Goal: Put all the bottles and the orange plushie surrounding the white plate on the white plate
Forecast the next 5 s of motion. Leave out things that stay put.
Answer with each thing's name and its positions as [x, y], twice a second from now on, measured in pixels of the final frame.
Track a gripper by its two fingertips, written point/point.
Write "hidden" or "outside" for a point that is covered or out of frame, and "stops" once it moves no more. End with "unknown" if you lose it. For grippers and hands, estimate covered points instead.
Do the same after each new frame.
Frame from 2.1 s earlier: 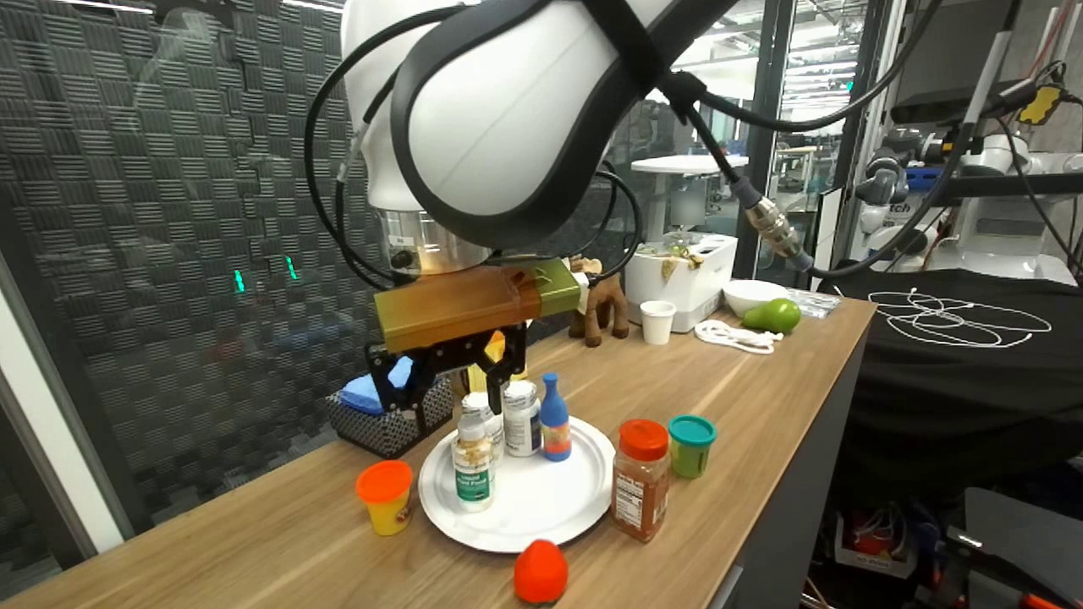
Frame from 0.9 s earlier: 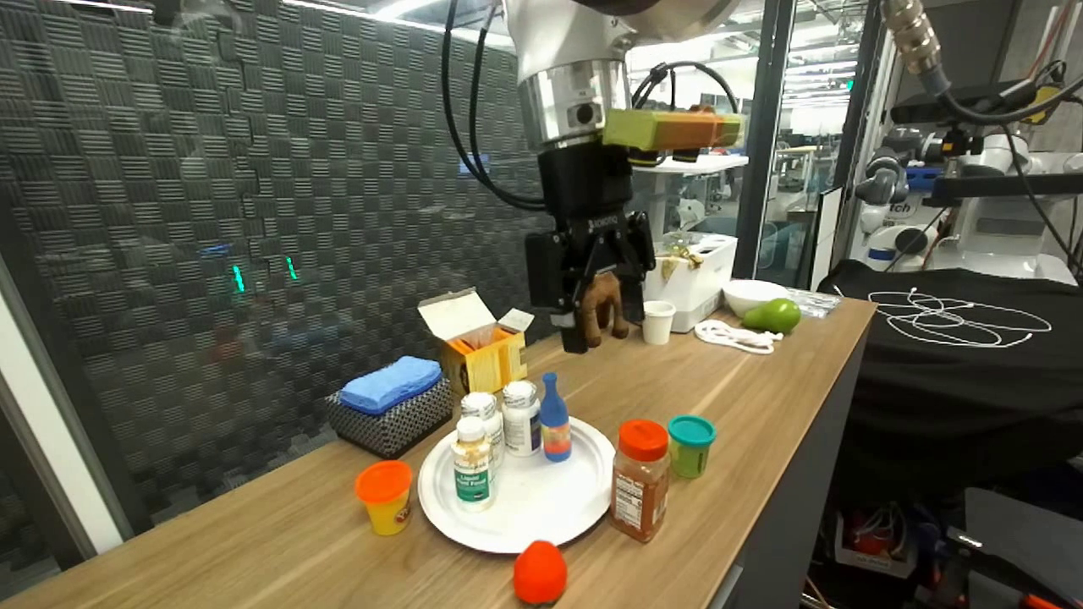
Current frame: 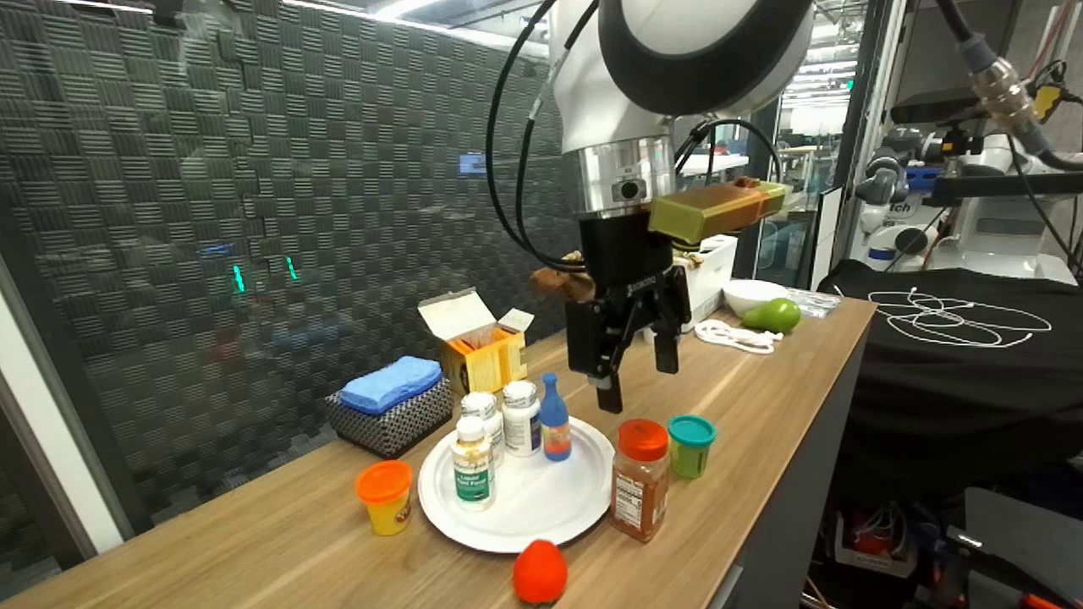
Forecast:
spice jar with red lid: [640, 480] [640, 480] [640, 480] [640, 480] [640, 477] [641, 453] [641, 444] [592, 466] [548, 473] [516, 468] [512, 455]
gripper: [665, 372]/[614, 408] [684, 400]/[635, 444] [685, 414]/[638, 465] [675, 426]/[637, 472] [666, 437]/[645, 464] [664, 412]/[644, 441] [670, 392]/[652, 424] [623, 418]/[598, 450] [561, 428]/[530, 455] [544, 428]/[512, 454] [541, 426]/[511, 452]

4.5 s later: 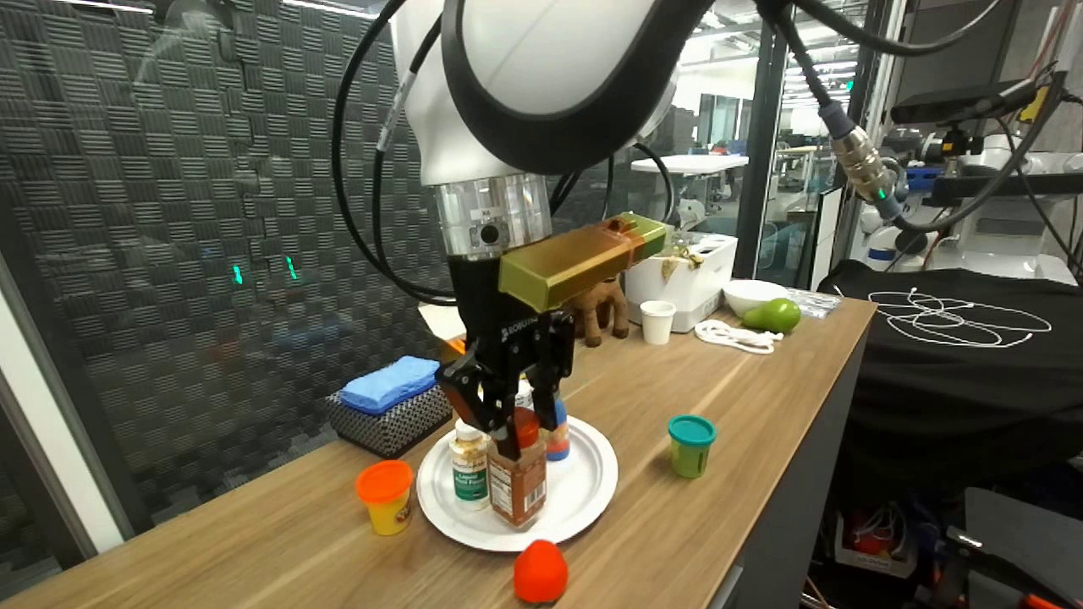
spice jar with red lid: [516, 469] [512, 456] [509, 444] [506, 435] stops
gripper: [544, 427]/[512, 453] [542, 427]/[511, 454] [529, 409]/[497, 431] [530, 404]/[498, 425] [540, 387]/[489, 418] [582, 325]/[519, 354] [652, 345]/[593, 369] [681, 358]/[622, 379] [686, 364]/[627, 386] [688, 372]/[630, 393] [709, 396]/[653, 417]

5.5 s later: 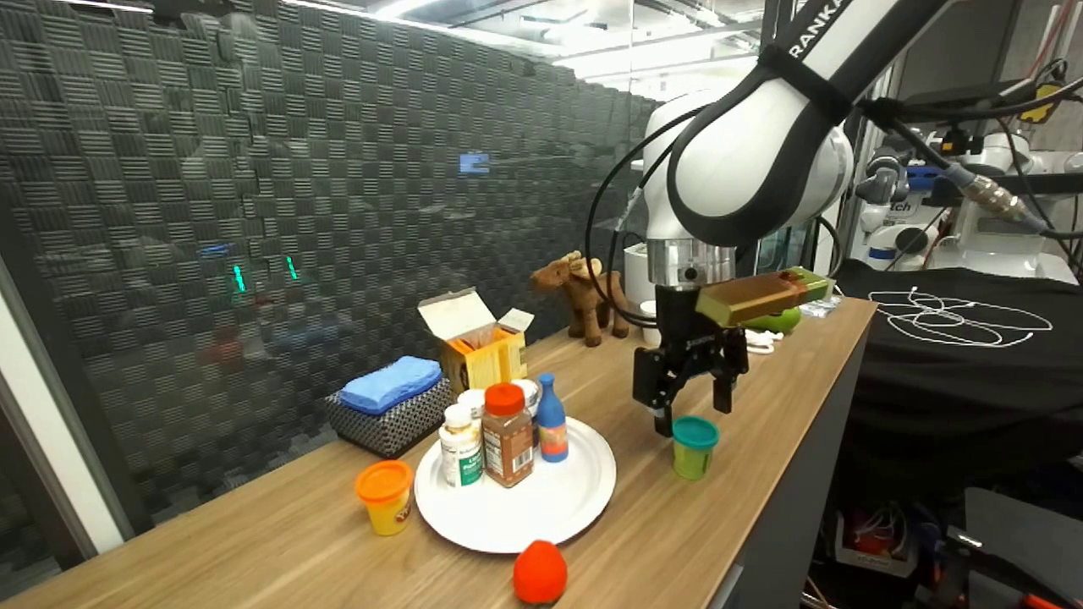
green tub with teal lid: [694, 447] [695, 448] [698, 447] [682, 441] [661, 445] [634, 449] [599, 455] [563, 467] [556, 465] stops
gripper: [721, 413]/[668, 436] [727, 424]/[675, 449] [719, 447]/[685, 465] [699, 444]/[671, 458] [679, 450]/[648, 464] [653, 450]/[619, 464] [615, 460]/[578, 473] [580, 474]/[543, 486] [575, 472]/[538, 484] [588, 446]/[517, 464] [597, 422]/[523, 441]

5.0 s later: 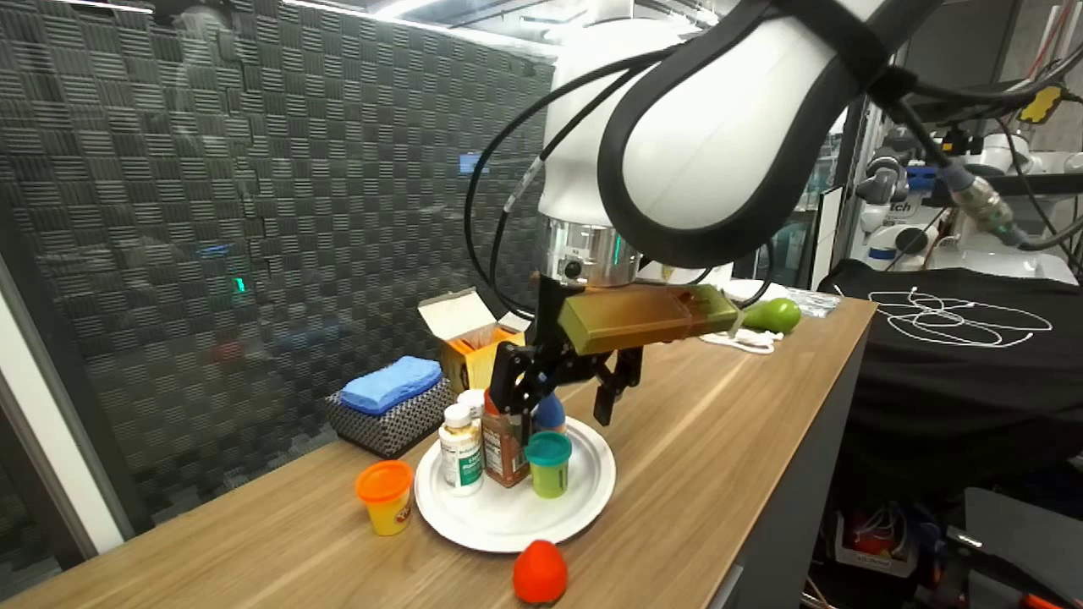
gripper: [597, 422]/[523, 441] [614, 423]/[539, 449] [615, 426]/[541, 452] [540, 419]/[454, 475] [422, 499]/[337, 607] [347, 470]/[284, 565] [327, 434]/[273, 518] [361, 441]/[317, 519] [381, 446]/[337, 519] [393, 417]/[350, 483] [405, 441]/[365, 509]

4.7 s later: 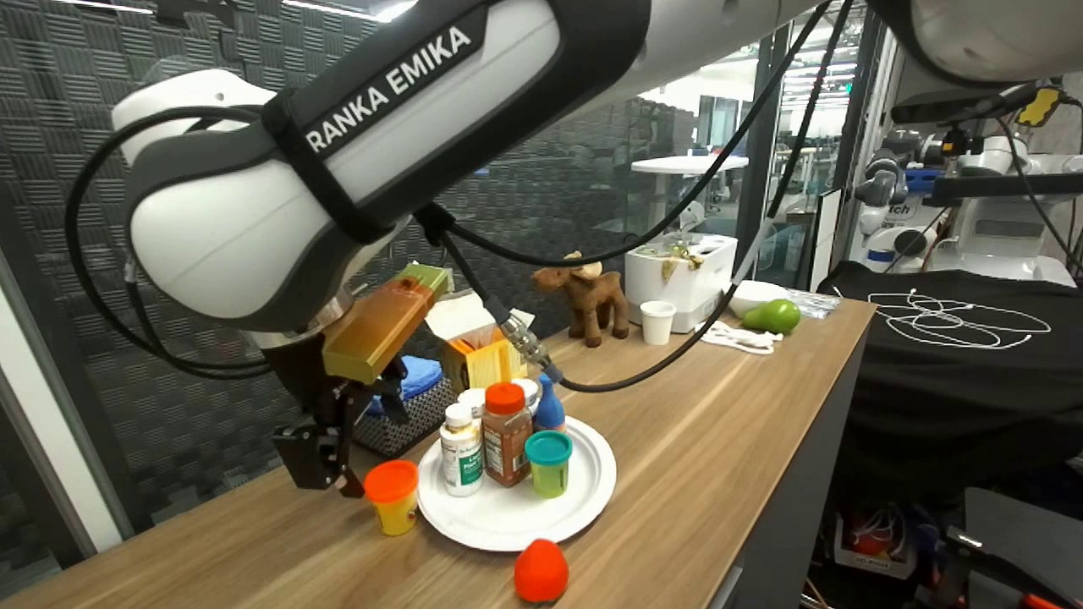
yellow tub with orange lid: [393, 497] [393, 497] [394, 497] [381, 497] [366, 480] [400, 448] [459, 475] [460, 479] [468, 482] [476, 484] [477, 484]
gripper: [400, 422]/[358, 489] [408, 444]/[368, 512] [413, 450]/[380, 508] [393, 472]/[369, 512] [377, 450]/[350, 489] [407, 416]/[386, 455] [460, 442]/[447, 485] [458, 448]/[448, 492] [462, 452]/[461, 497] [472, 444]/[477, 504] [470, 415]/[476, 493]

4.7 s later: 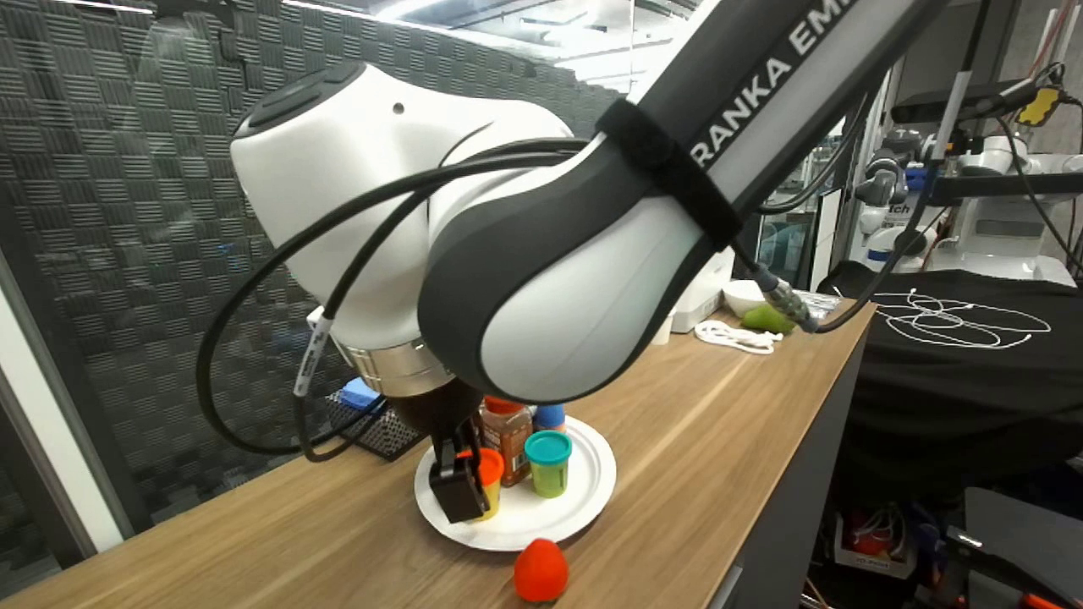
orange plushie: [540, 572] [540, 572] [540, 572] [540, 572] [540, 572] [540, 572] [540, 572] [533, 560] [523, 541] [514, 526] hidden
gripper: [470, 427]/[476, 505] [474, 408]/[479, 484] [476, 384]/[451, 457] [528, 364]/[472, 429] [608, 454]/[541, 529] [598, 544]/outside [568, 559]/outside [550, 554]/[498, 604] [543, 552]/[500, 590] [529, 496]/[484, 527] [533, 477]/[491, 506]

